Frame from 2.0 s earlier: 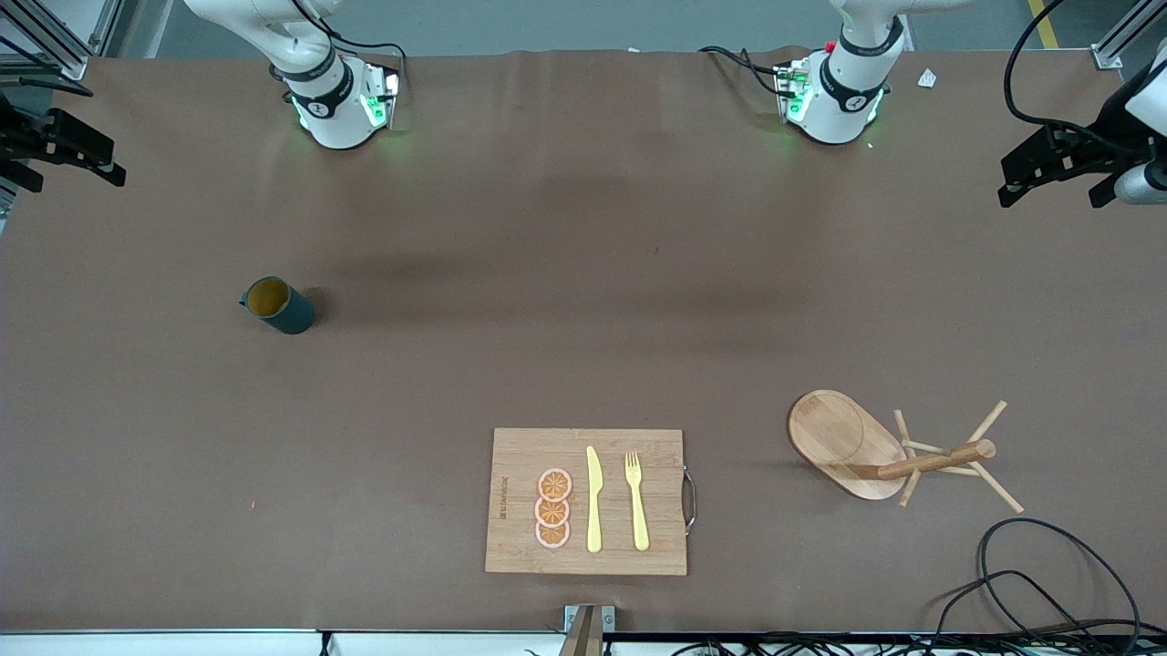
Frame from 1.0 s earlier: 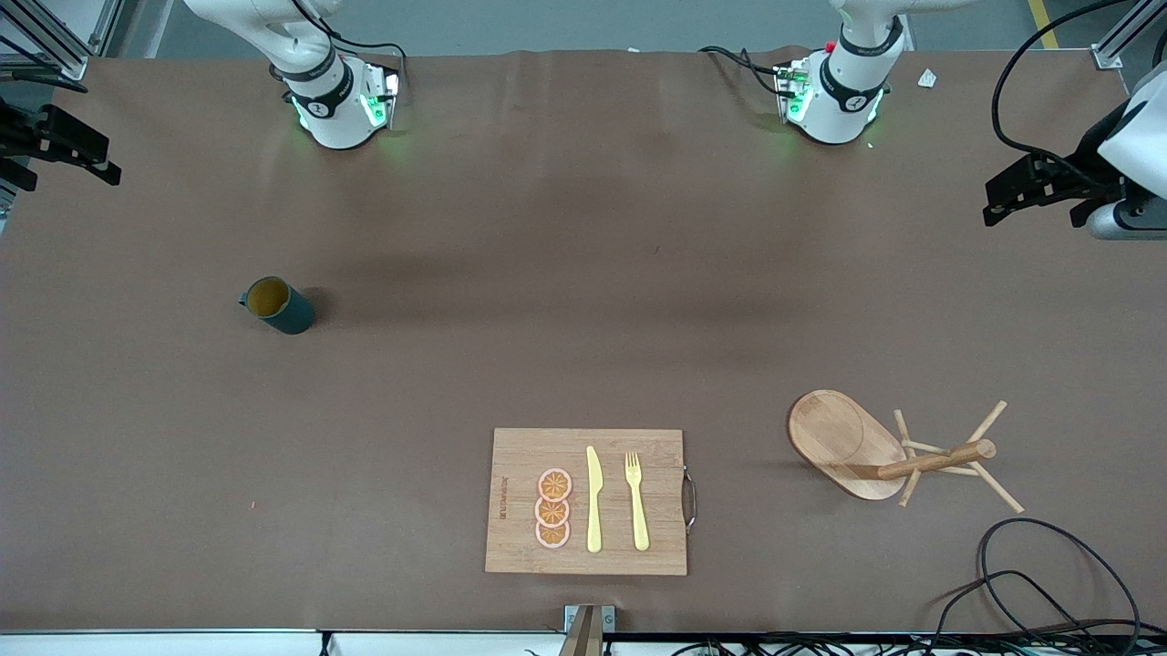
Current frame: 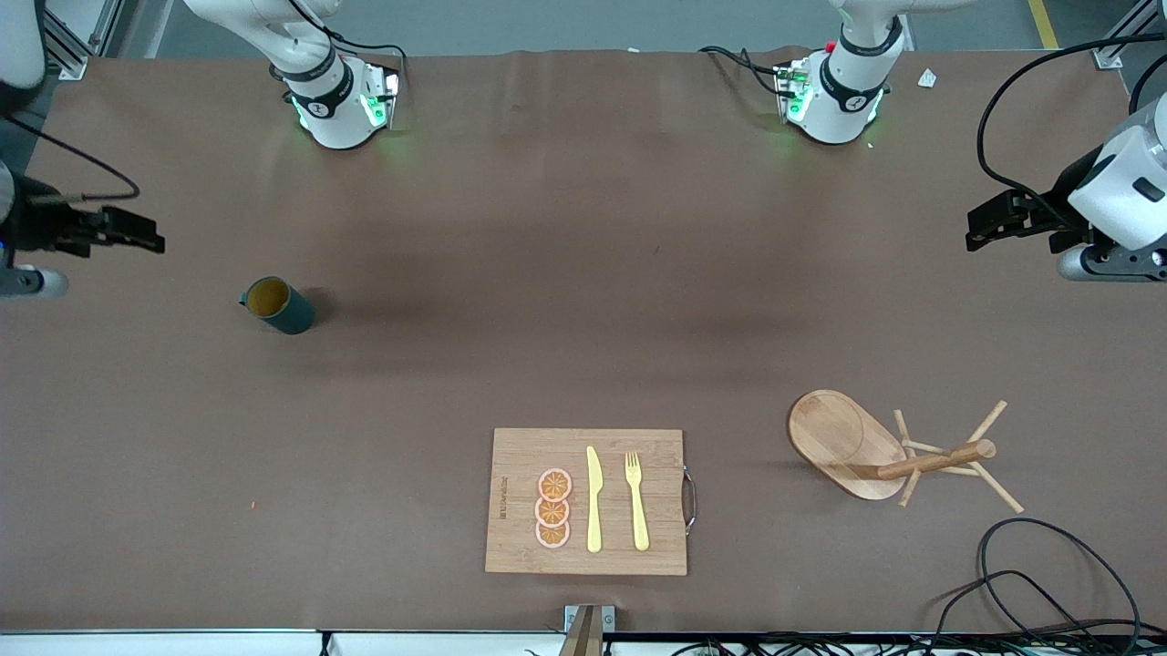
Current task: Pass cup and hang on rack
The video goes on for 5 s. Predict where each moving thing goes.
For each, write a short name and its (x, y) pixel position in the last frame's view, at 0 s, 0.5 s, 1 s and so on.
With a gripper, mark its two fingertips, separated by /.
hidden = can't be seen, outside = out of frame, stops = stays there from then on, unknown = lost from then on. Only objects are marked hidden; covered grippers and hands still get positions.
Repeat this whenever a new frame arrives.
dark teal mug: (277, 304) (277, 304) (277, 304) (277, 304) (288, 305) (318, 307) (349, 310) (418, 306) (490, 302) (562, 297) (580, 296)
robot's right gripper: (91, 250)/(159, 246) (110, 307)/(173, 295) (182, 335)/(229, 306) (225, 329)/(263, 297) (251, 319)/(268, 304) (262, 311)/(263, 310) (317, 316)/(319, 315) (416, 302)/(418, 302) (495, 293)/(497, 293) (543, 291)/(545, 291) (561, 287)/(563, 287)

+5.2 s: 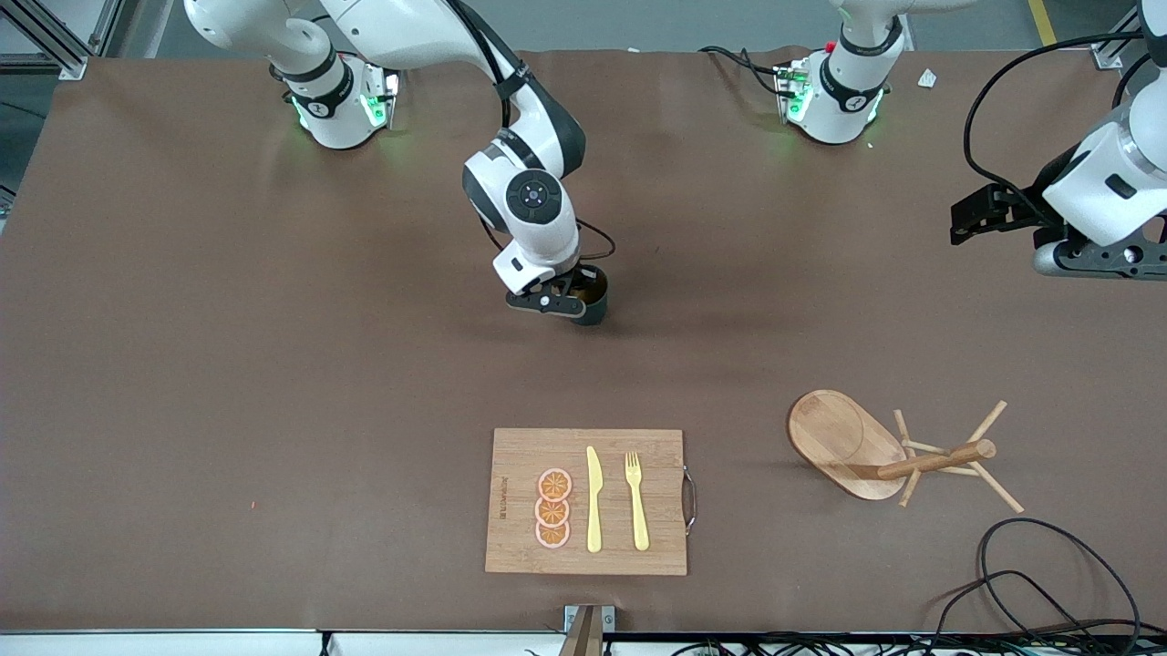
robot's left gripper: (955, 239)/(1032, 242) (923, 253)/(998, 255) (801, 307)/(868, 300) (708, 308)/(770, 297) (612, 292)/(666, 272) (551, 264)/(596, 237) (536, 255)/(575, 228) (545, 274)/(579, 252) (550, 282)/(578, 265) (555, 287)/(577, 275) (560, 289)/(577, 279)
robot's right gripper: (564, 289)/(567, 289) (547, 288)/(583, 293) (494, 289)/(546, 289) (326, 322)/(383, 320) (192, 316)/(255, 312) (93, 294)/(164, 291) (66, 290)/(138, 290) (71, 293)/(141, 293) (84, 294)/(151, 293) (73, 279)/(143, 280) (50, 227)/(124, 228)

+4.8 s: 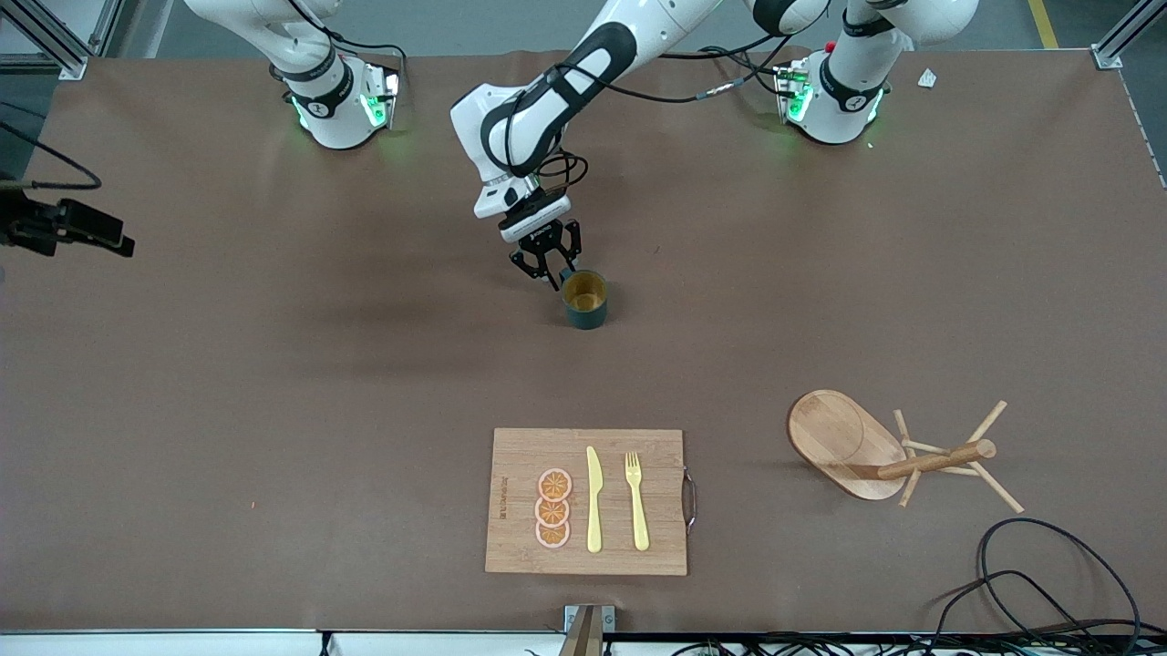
dark teal mug: (583, 299) (583, 302) (591, 307) (599, 313) (658, 333) (724, 366) (785, 394) (847, 423) (868, 433) (873, 423) (887, 424)
robot's left gripper: (557, 288)/(576, 277) (565, 290)/(577, 283) (563, 294)/(572, 288) (567, 300)/(577, 293) (625, 314)/(635, 305) (699, 351)/(706, 340) (754, 379)/(757, 365) (857, 425)/(855, 409) (881, 438)/(878, 423) (894, 424)/(892, 409) (912, 427)/(909, 412)
robot's right gripper: (56, 247)/(128, 248) (50, 206)/(125, 208) stops

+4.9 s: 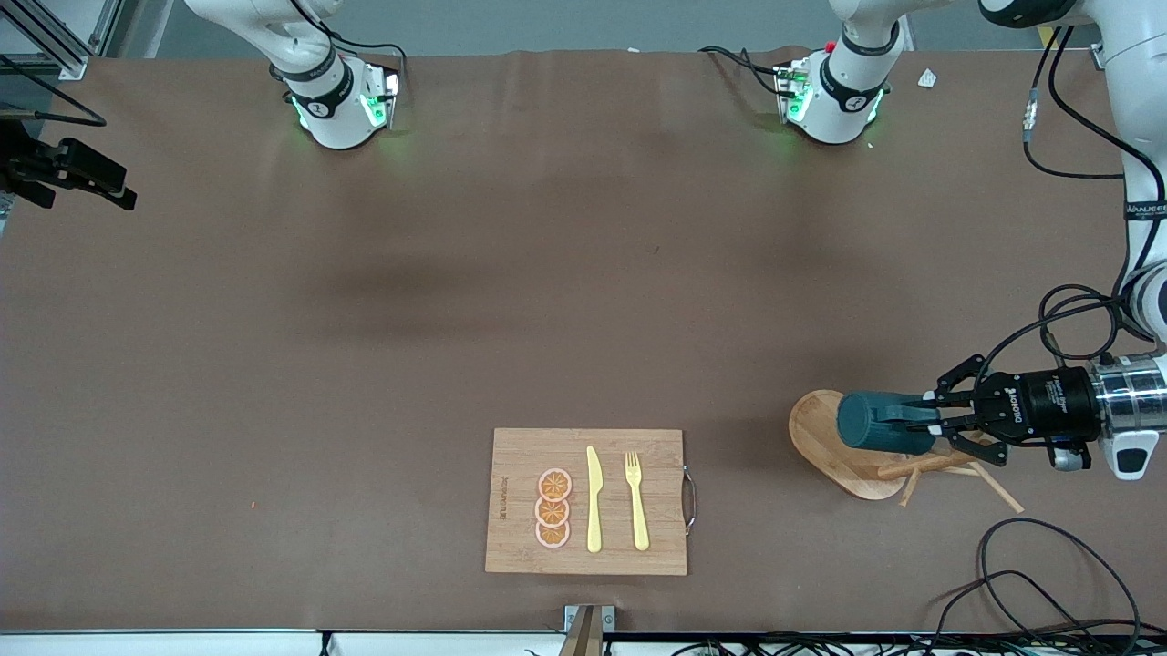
dark teal mug: (884, 423) (894, 427) (903, 430) (905, 441) (906, 455) stops
robot's left gripper: (906, 426)/(904, 411) (917, 430)/(914, 416) (927, 433)/(924, 418) (935, 434)/(931, 420) (934, 440)/(928, 416) (957, 459)/(939, 395) (903, 409)/(907, 349) (858, 356)/(901, 313) (919, 299)/(987, 271) (1013, 232)/(1096, 218) (1012, 215)/(1093, 207)

